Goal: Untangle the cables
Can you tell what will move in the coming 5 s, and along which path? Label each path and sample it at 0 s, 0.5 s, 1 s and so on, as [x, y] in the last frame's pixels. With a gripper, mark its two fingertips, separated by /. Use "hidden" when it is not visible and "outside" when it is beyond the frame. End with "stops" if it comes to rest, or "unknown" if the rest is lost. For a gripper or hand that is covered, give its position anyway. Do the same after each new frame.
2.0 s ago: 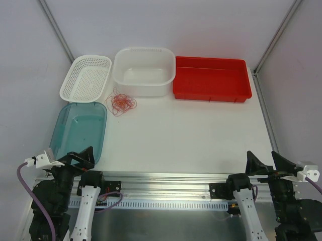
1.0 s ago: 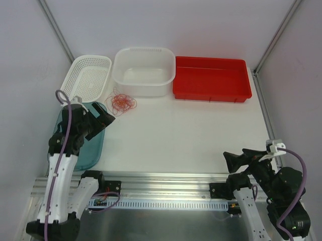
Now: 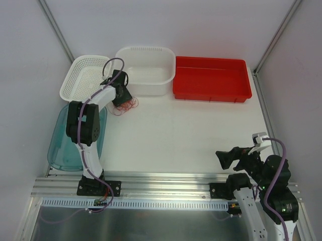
tangled bundle of thin wires: [124, 104] [133, 118] [168, 146] [171, 152] [171, 151] [171, 151] [171, 151] [170, 150] [165, 146] [151, 135] [146, 130]
thin orange wire: [125, 104] [134, 118] [170, 147] [173, 153] [173, 152] [173, 152] [173, 152] [173, 151] [171, 146] [171, 130] [170, 133]
thin orange wire: [124, 104] [134, 118] [169, 147] [172, 153] [172, 152] [172, 152] [172, 152] [172, 151] [168, 147] [154, 135] [149, 131]
robot's left gripper: [121, 105]/[128, 101] [137, 115]/[137, 115] [169, 140]/[170, 141] [166, 144]/[179, 149] [156, 145]/[168, 148] [160, 148]/[165, 149] [161, 149]/[166, 150] [161, 150]/[165, 151] [157, 147]/[158, 147] [139, 139]/[140, 138] [127, 133]/[127, 133]
robot's right gripper: [217, 151]/[234, 148] [215, 152]/[231, 148] [212, 150]/[227, 148] [203, 150]/[216, 150] [184, 152]/[198, 149] [174, 145]/[181, 143] [169, 148]/[173, 147] [169, 151]/[170, 150] [176, 142]/[176, 142] [215, 114]/[215, 114] [251, 111]/[251, 111]

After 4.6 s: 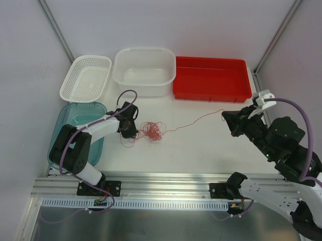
tangled bundle of thin wires: [147, 132] [146, 130] [145, 129] [148, 129] [147, 129] [150, 126] [152, 124] [150, 132] [150, 131] [152, 135] [153, 136]
thin orange wire: [171, 126] [169, 136] [167, 144] [159, 144] [158, 144] [164, 133] [173, 123] [200, 121] [202, 120] [191, 132] [185, 139]
thin orange wire: [150, 132] [148, 130] [147, 129] [150, 129] [149, 129] [152, 126] [155, 124] [154, 131] [153, 131] [153, 136] [153, 137]
robot's left gripper: [134, 137]/[135, 137] [126, 132]/[126, 132] [130, 124]/[131, 124] [134, 124]/[134, 124] [132, 123]/[132, 123] [130, 123]/[131, 123] [129, 123]/[129, 123] [128, 129]/[129, 129] [126, 130]/[127, 130] [135, 129]/[136, 129] [134, 128]/[150, 131]
robot's right gripper: [224, 111]/[224, 111] [252, 113]/[252, 113] [221, 141]/[227, 140] [179, 142]/[192, 139] [150, 145]/[161, 144] [158, 144]/[158, 144] [196, 108]/[196, 108] [232, 103]/[232, 103] [255, 91]/[255, 91] [209, 128]/[213, 127] [194, 136]/[210, 130]

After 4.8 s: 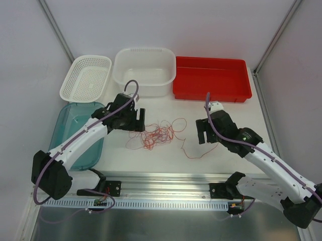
tangled bundle of thin wires: [153, 136] [152, 136] [151, 137] [149, 140] [146, 142] [139, 144] [145, 138] [151, 138] stops
thin orange wire: [184, 139] [187, 139] [191, 139] [192, 139] [195, 130] [207, 105] [204, 115] [201, 125] [201, 130] [204, 131] [205, 132]
thin orange wire: [153, 137] [152, 138] [151, 139] [149, 141] [146, 143] [140, 145] [146, 139] [151, 139] stops
robot's left gripper: [130, 127]/[145, 129] [146, 131]/[162, 136] [154, 134]/[162, 138] [156, 139]/[156, 139] [153, 141]/[153, 141] [146, 142]/[146, 142] [153, 134]/[153, 134] [149, 126]/[162, 128] [131, 111]/[149, 115] [121, 113]/[139, 117] [121, 115]/[139, 119]
robot's right gripper: [199, 135]/[215, 131] [186, 129]/[200, 125] [182, 125]/[193, 123] [180, 124]/[188, 122] [185, 122]/[185, 122] [221, 81]/[221, 81] [214, 101]/[214, 101] [205, 129]/[209, 129] [197, 120]/[212, 122] [200, 117]/[216, 123] [202, 123]/[212, 128]

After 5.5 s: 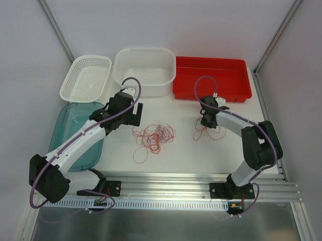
thin orange wire: [208, 131] [214, 95] [211, 79] [216, 81] stops
robot's left gripper: [119, 115]/[137, 119] [118, 114]/[136, 118] [117, 114]/[136, 118] [117, 114]/[135, 118] [117, 114]/[136, 118] [122, 116]/[139, 120] [134, 129]/[152, 132] [140, 138]/[157, 140] [140, 145]/[151, 146] [144, 145]/[144, 145] [139, 143]/[140, 143]
robot's right gripper: [207, 125]/[207, 125] [217, 82]/[217, 82] [219, 61]/[219, 61] [216, 72]/[224, 74] [215, 66]/[232, 70] [194, 89]/[211, 89] [174, 121]/[186, 118] [166, 127]/[174, 126] [169, 125]/[170, 124] [180, 118]/[180, 118] [209, 112]/[209, 112]

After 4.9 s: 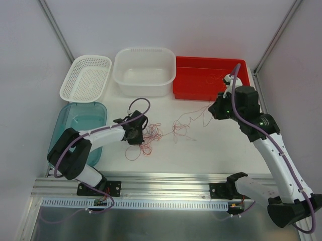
tangled bundle of thin wires: [155, 136] [156, 143] [156, 144] [156, 144] [156, 145] [155, 144] [156, 136] [148, 136] [147, 138] stops
thin orange wire: [151, 139] [154, 143] [155, 144] [155, 144] [155, 144] [157, 141] [167, 131] [189, 110] [190, 123] [181, 129] [180, 130]
robot's left gripper: [140, 143]/[140, 143] [141, 144]/[141, 144] [142, 146]/[143, 146] [143, 146]/[143, 146] [142, 146]/[142, 146] [139, 146]/[139, 146] [143, 135]/[143, 135] [133, 137]/[135, 137] [126, 139]/[134, 138] [123, 132]/[139, 129] [130, 140]/[146, 138]
robot's right gripper: [210, 109]/[210, 109] [200, 135]/[212, 134] [172, 137]/[181, 132] [162, 141]/[169, 135] [164, 137]/[165, 136] [173, 125]/[173, 125] [196, 107]/[196, 107] [237, 78]/[237, 78] [241, 86]/[241, 86] [219, 121]/[232, 120] [178, 136]/[187, 129]

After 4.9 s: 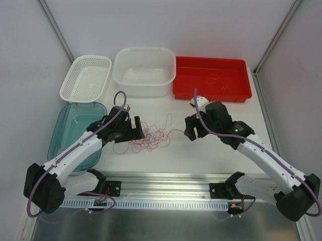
thin orange wire: [180, 130] [179, 131] [179, 131] [180, 132] [195, 126] [205, 128] [208, 136] stops
robot's left gripper: [128, 139]/[144, 136] [136, 140]/[152, 139] [137, 140]/[152, 139] [137, 141]/[152, 140] [136, 141]/[151, 140] [135, 140]/[149, 138] [136, 128]/[153, 127] [134, 113]/[151, 118] [129, 117]/[146, 122] stops
robot's right gripper: [185, 132]/[196, 126] [164, 142]/[170, 136] [159, 141]/[163, 136] [161, 139]/[161, 139] [178, 120]/[178, 120] [208, 106]/[208, 106] [203, 128]/[213, 128] [198, 122]/[214, 119] [195, 125]/[209, 122] [198, 131]/[210, 128] [202, 132]/[208, 131]

